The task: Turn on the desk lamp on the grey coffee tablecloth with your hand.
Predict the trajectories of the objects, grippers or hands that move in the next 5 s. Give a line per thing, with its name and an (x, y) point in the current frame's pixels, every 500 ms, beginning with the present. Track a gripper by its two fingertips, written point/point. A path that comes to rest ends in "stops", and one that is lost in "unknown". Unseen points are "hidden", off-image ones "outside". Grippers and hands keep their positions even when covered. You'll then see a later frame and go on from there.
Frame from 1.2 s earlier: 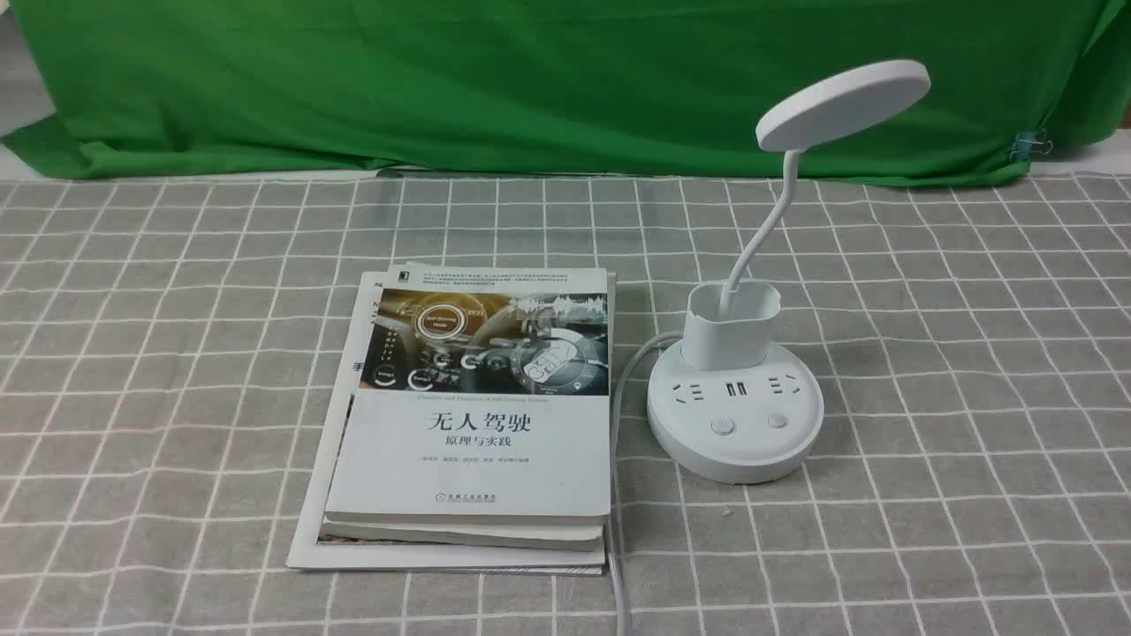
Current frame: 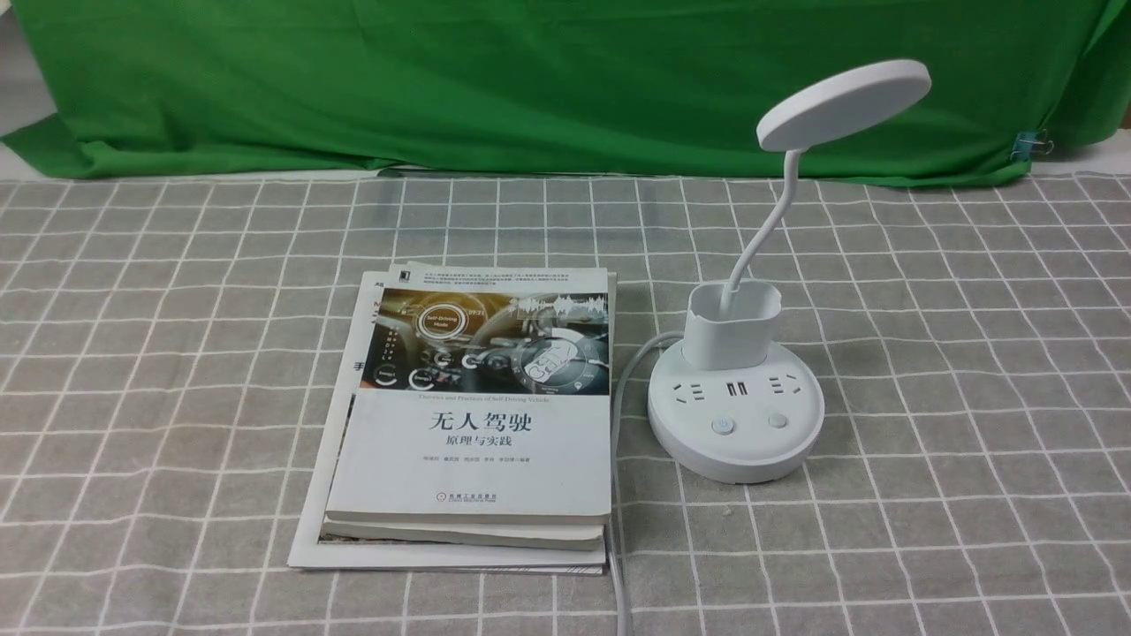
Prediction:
robot's right gripper: outside outside (1087, 494)/(1092, 493) (815, 426)/(819, 425) (776, 402)/(779, 401) (783, 391)/(786, 389) (767, 408)/(771, 407) (771, 381)/(774, 379) (820, 398)/(824, 397) (953, 540)/(958, 538) (1001, 447)/(1008, 445)

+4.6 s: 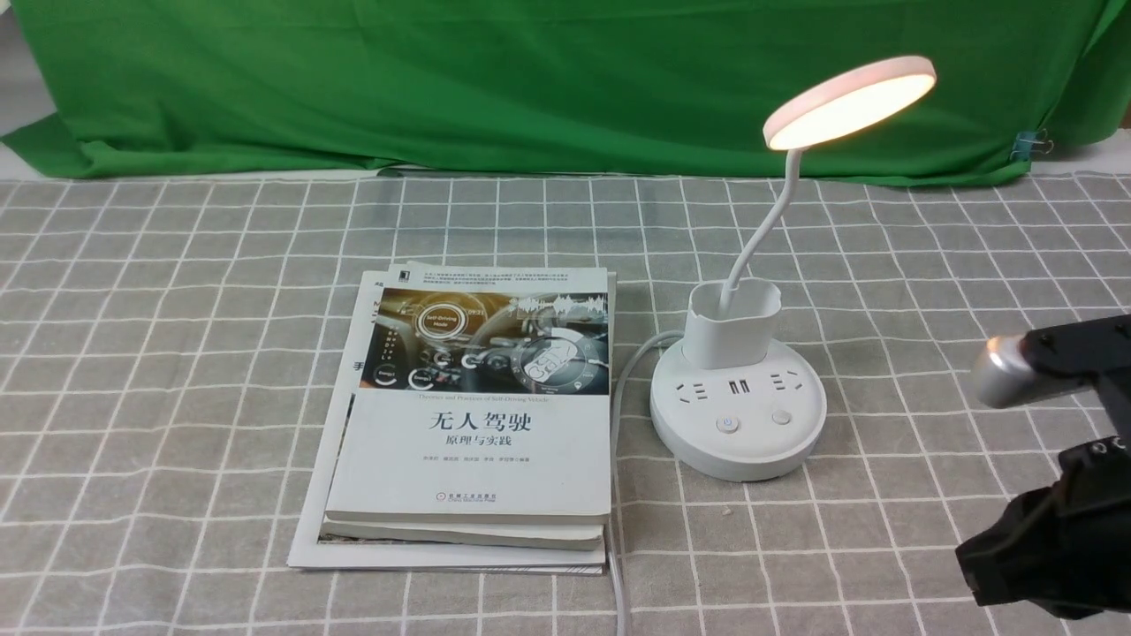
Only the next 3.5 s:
robot's right gripper: (974, 562)/(980, 560) (1036, 429)/(1040, 428) outside outside outside outside stops

